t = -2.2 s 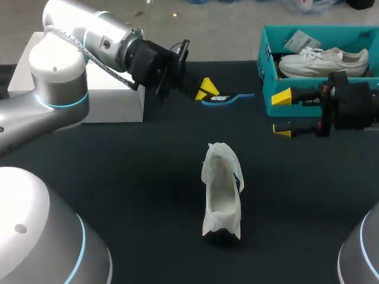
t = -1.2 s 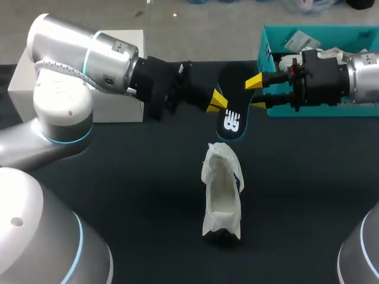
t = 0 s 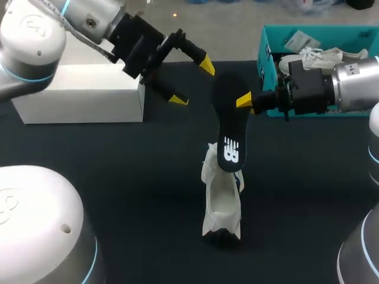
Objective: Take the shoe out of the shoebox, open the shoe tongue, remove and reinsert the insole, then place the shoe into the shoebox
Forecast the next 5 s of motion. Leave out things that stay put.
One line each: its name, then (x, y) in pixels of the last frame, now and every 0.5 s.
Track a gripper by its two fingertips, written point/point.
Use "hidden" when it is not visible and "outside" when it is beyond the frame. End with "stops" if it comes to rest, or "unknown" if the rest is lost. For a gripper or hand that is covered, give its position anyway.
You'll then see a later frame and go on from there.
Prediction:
black insole with blue edge: (232, 120) (226, 123) (224, 128) (222, 121) (222, 118) (226, 115) (228, 114) (229, 115) (230, 115) (235, 108) (240, 98)
robot's left gripper: (212, 74)/(189, 101) (219, 66)/(188, 87) (220, 63)/(186, 77) (232, 61)/(194, 63) (238, 65)/(199, 64) (236, 65)/(196, 67) (235, 66)/(195, 69) (234, 50)/(195, 59) (202, 44)/(169, 63) (192, 48)/(170, 71) (198, 52)/(187, 78)
robot's right gripper: (237, 105)/(237, 106) (230, 108)/(230, 109) (229, 112)/(229, 114) (227, 104)/(227, 105) (228, 104)/(228, 105) (233, 99)/(233, 101) (233, 100)/(233, 101) (235, 101)/(236, 103) (236, 99)/(236, 101) (238, 97)/(238, 99) (247, 79)/(247, 81)

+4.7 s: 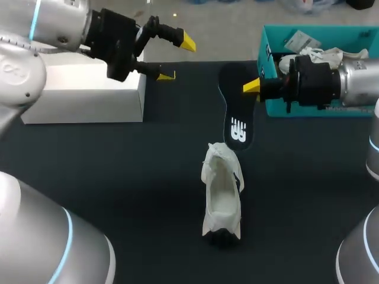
black insole with blue edge: (238, 105) (241, 93) (236, 94) (231, 94) (226, 94) (222, 100) (219, 105) (217, 108) (217, 109) (219, 112) (221, 115)
robot's left gripper: (194, 49)/(176, 74) (202, 57)/(198, 76) (213, 63)/(212, 82) (222, 72)/(221, 82) (224, 81)/(223, 83) (220, 82)/(220, 84) (212, 90)/(212, 92) (212, 95)/(212, 97) stops
robot's right gripper: (243, 90)/(243, 92) (246, 79)/(246, 80) (240, 78)/(240, 80) (234, 80)/(234, 82) (232, 80)/(232, 81) (234, 82)/(236, 96) (253, 87)/(258, 113) (272, 100)/(280, 121) (316, 114)/(326, 134) (340, 112)/(351, 131) (339, 111)/(350, 131)

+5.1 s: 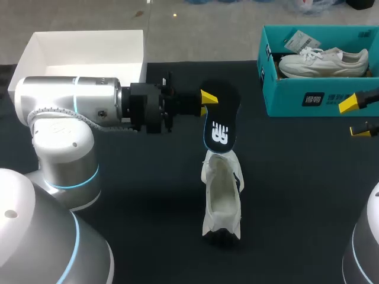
black insole with blue edge: (221, 115) (215, 136) (208, 157) (215, 192) (216, 202) (211, 199) (214, 197) (224, 196) (233, 197) (234, 197) (226, 197)
robot's left gripper: (218, 102)/(217, 105) (220, 151)/(219, 154) (212, 153)/(212, 156) (212, 188)/(211, 191) (212, 199)/(212, 201) (210, 193)/(209, 196) (212, 193)/(211, 196) (223, 190)/(222, 193) (236, 193)/(235, 195) (236, 194)/(235, 196) (224, 192)/(223, 194)

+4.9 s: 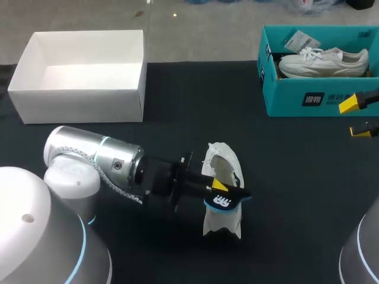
black insole with blue edge: (228, 197) (216, 198) (218, 202) (217, 201) (221, 198) (222, 198) (223, 198) (223, 197) (225, 198) (225, 198) (223, 194)
robot's left gripper: (228, 192)/(227, 195) (212, 194)/(211, 197) (216, 198)/(215, 201) (215, 200)/(215, 202) (218, 195)/(218, 197) (220, 194)/(220, 196) (218, 195)/(218, 197) (218, 197)/(217, 199) (224, 191)/(222, 201) (223, 194)/(222, 201) (219, 197)/(219, 199)

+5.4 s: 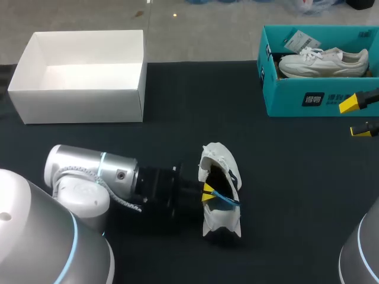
robot's left gripper: (216, 194)/(216, 196) (221, 188)/(219, 198) (220, 194)/(220, 196) (223, 188)/(222, 191) (225, 190)/(223, 200) (223, 191)/(222, 193) (227, 186)/(223, 202) (223, 198)/(222, 200) (223, 194)/(223, 196) (222, 188)/(219, 202) (218, 201)/(218, 202)

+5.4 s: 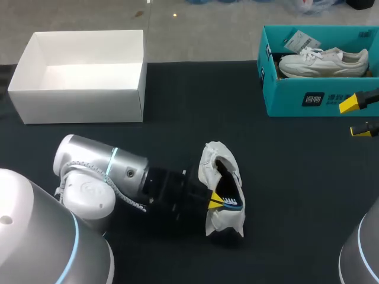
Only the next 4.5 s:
robot's left gripper: (223, 204)/(223, 205) (221, 190)/(217, 209) (220, 203)/(220, 204) (222, 206)/(222, 207) (226, 196)/(222, 207) (225, 176)/(214, 208) (227, 170)/(208, 198) (233, 172)/(208, 196) (222, 188)/(206, 196) (219, 192)/(218, 192)

